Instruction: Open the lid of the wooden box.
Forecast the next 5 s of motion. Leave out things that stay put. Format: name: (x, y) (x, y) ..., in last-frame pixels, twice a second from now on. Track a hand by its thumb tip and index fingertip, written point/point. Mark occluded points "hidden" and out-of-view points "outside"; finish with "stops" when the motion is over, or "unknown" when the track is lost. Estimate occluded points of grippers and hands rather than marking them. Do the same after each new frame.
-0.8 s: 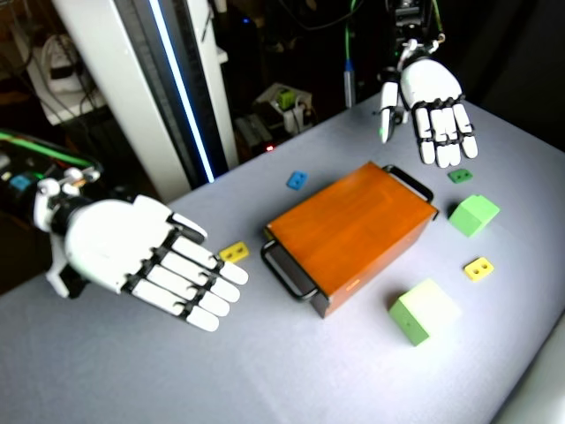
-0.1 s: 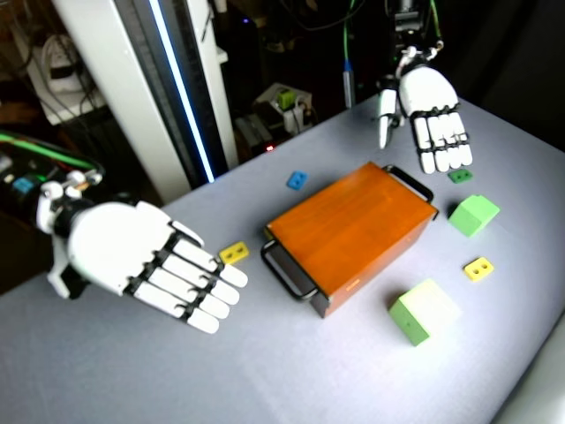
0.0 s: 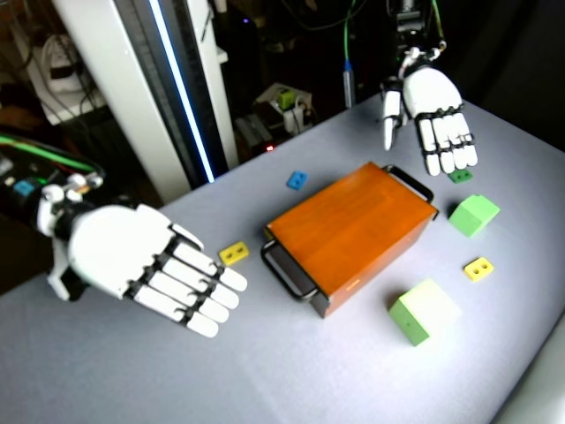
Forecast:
wooden box with hinged lid: (350, 237) (350, 237) (350, 237) (350, 237) (350, 237) (350, 237) (350, 237) (351, 236) (353, 234) (357, 233) (362, 232)
left robot hand: (202, 248)/(245, 285) (224, 263)/(270, 295) (235, 271)/(282, 305) (238, 269)/(286, 301) (238, 269)/(286, 301) (239, 269)/(287, 300) (247, 266)/(294, 296) (248, 265)/(296, 294) (246, 254)/(294, 285) (248, 240)/(297, 272) (251, 232)/(301, 263)
right robot hand: (388, 148)/(434, 174) (388, 160)/(429, 188) (381, 165)/(422, 194) (372, 163)/(412, 192) (366, 163)/(405, 190) (365, 163)/(404, 191) (365, 163)/(404, 192) (366, 163)/(406, 191) (365, 160)/(405, 184) (368, 156)/(408, 172) (370, 152)/(411, 162)

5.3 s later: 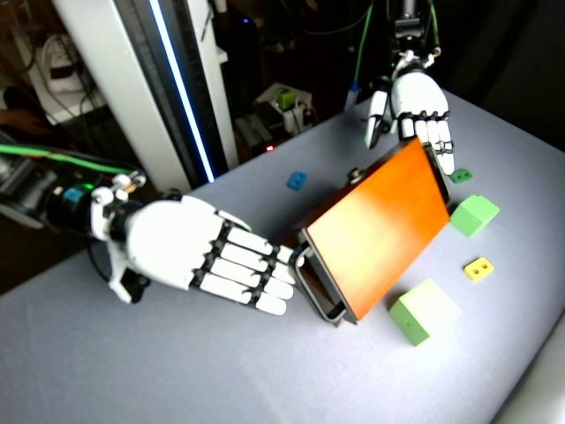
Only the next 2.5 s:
wooden box with hinged lid: (364, 231) (370, 236) (380, 251) (388, 267) stops
left robot hand: (252, 231)/(303, 261) (254, 237)/(310, 264) (258, 240)/(316, 266) (256, 235)/(316, 259) (241, 213)/(303, 237) (232, 198)/(287, 225)
right robot hand: (369, 148)/(411, 156) (382, 146)/(430, 158) (390, 148)/(442, 163) (391, 148)/(444, 162) (392, 137)/(451, 144) (393, 124)/(462, 130)

